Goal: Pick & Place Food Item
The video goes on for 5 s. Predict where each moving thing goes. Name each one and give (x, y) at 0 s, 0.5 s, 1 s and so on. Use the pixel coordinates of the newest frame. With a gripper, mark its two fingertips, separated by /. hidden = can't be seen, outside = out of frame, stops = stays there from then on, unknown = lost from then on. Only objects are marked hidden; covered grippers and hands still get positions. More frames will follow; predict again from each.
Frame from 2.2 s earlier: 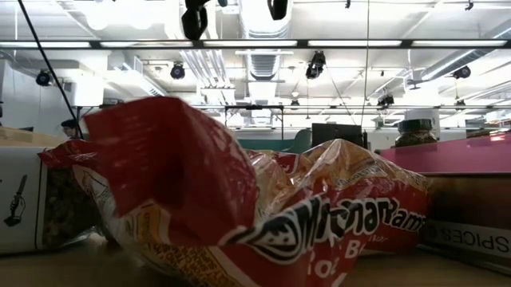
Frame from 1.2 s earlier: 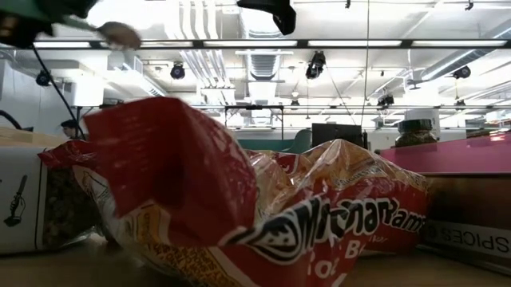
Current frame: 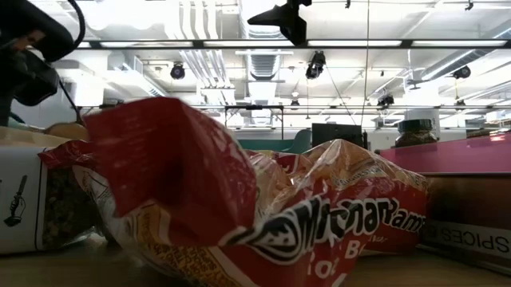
robot's left gripper: outside outside outside/(4, 200) outside outside/(0, 193) outside/(16, 184) outside/(19, 172) outside/(12, 55) (120, 55)/(131, 20) (147, 98)/(155, 75) (146, 111)/(154, 97)

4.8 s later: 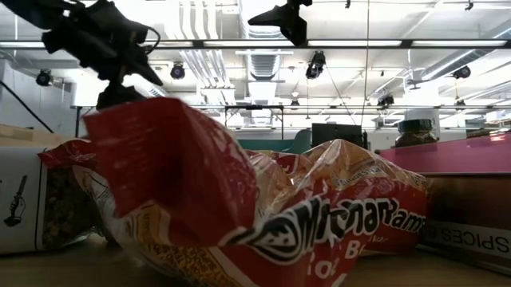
small clear spice jar: hidden hidden hidden hidden hidden hidden hidden (189, 38) (232, 14) (238, 7) (240, 5)
robot's left gripper: (154, 104)/(162, 84) (132, 116)/(137, 111) (133, 144)/(126, 144) (135, 165)/(125, 168) (133, 180)/(122, 184) (126, 176)/(120, 180) (146, 131)/(150, 125) (198, 44)/(198, 26) (242, 22)/outside (247, 18)/outside (247, 17)/outside
robot's right gripper: outside/(249, 21) outside/(249, 21) outside/(249, 21) outside/(250, 21) outside/(257, 14) outside/(258, 13) outside/(257, 16) outside/(252, 21) outside/(255, 15) outside/(257, 15) outside/(257, 10)

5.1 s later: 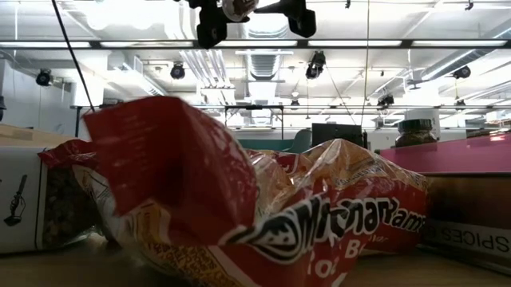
small clear spice jar: (240, 5) (240, 4) (240, 3) (248, 8) (339, 45) (402, 63) (443, 84) (457, 107) hidden hidden hidden
robot's left gripper: (247, 16)/outside (248, 12)/outside (248, 11)/outside (247, 22)/outside (237, 1)/outside outside outside stops
robot's right gripper: outside/(254, 9) outside/(248, 12) outside/(247, 8) outside/(254, 12) (334, 41)/(343, 51) (392, 58)/(406, 65) (435, 75)/(448, 82) (452, 107)/(456, 111) (458, 150)/(458, 152) (456, 157)/(454, 158) (457, 158)/(454, 159)

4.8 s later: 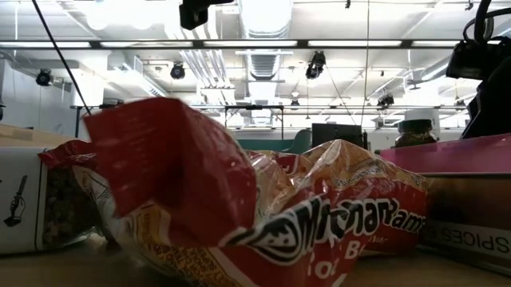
robot's left gripper: outside outside (227, 5)/outside (212, 21)/outside (179, 43)/(186, 17) (173, 47)/(176, 21) (164, 48)/(167, 22) (163, 46)/(166, 21) (158, 47)/(161, 21) (159, 22)/outside outside
robot's right gripper: (456, 157)/(454, 158) (458, 159)/(455, 160) (463, 125)/(460, 135) (453, 39)/(430, 62) outside/(452, 85) outside/(488, 160) outside/(503, 211) outside (500, 178)/(498, 178) (337, 61)/(337, 61) (270, 25)/(270, 25)

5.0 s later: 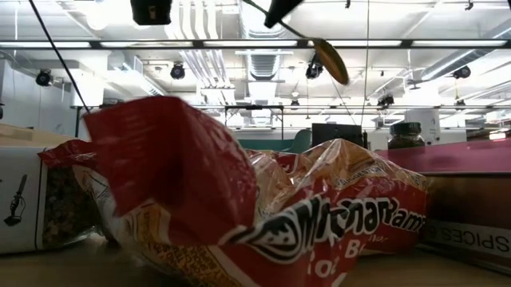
gold spoon with green handle: (295, 33) (290, 30) (285, 30) (286, 27) (299, 14) (288, 9) (217, 29) (141, 35) (72, 46) (46, 83) (21, 120)
robot's left gripper: outside outside outside outside outside outside (181, 16)/(181, 16) (90, 6)/(90, 6) (5, 4)/(5, 4) outside outside
robot's right gripper: (270, 25)/(270, 25) (271, 13)/(271, 13) (265, 26)/(265, 26) (265, 27)/(265, 27) (267, 20)/(266, 20) (272, 8)/(267, 16) outside outside outside outside outside

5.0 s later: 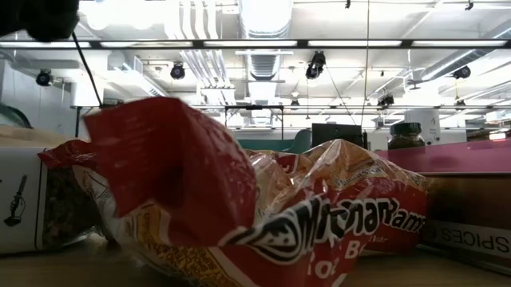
robot's left gripper: outside outside outside outside outside outside (93, 56)/(107, 16) (142, 106)/(151, 78) (156, 148)/(165, 125) (167, 177)/(171, 165) (171, 171)/(172, 168)

